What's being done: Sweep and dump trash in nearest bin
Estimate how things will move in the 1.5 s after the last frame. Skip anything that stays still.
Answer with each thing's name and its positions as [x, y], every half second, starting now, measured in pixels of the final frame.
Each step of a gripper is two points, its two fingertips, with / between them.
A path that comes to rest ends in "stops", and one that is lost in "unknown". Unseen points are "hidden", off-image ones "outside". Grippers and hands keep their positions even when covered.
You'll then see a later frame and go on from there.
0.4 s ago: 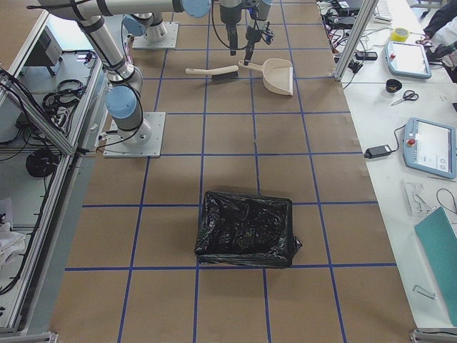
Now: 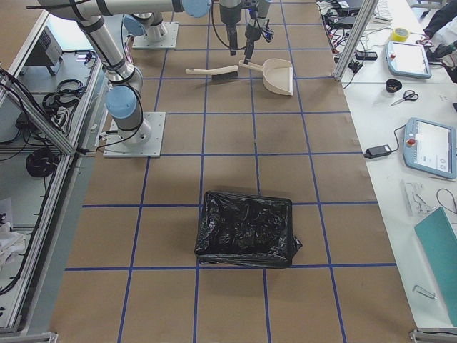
robot's left gripper: [245, 57]/[244, 65] [249, 41]/[251, 48] [255, 4]/[258, 11] outside

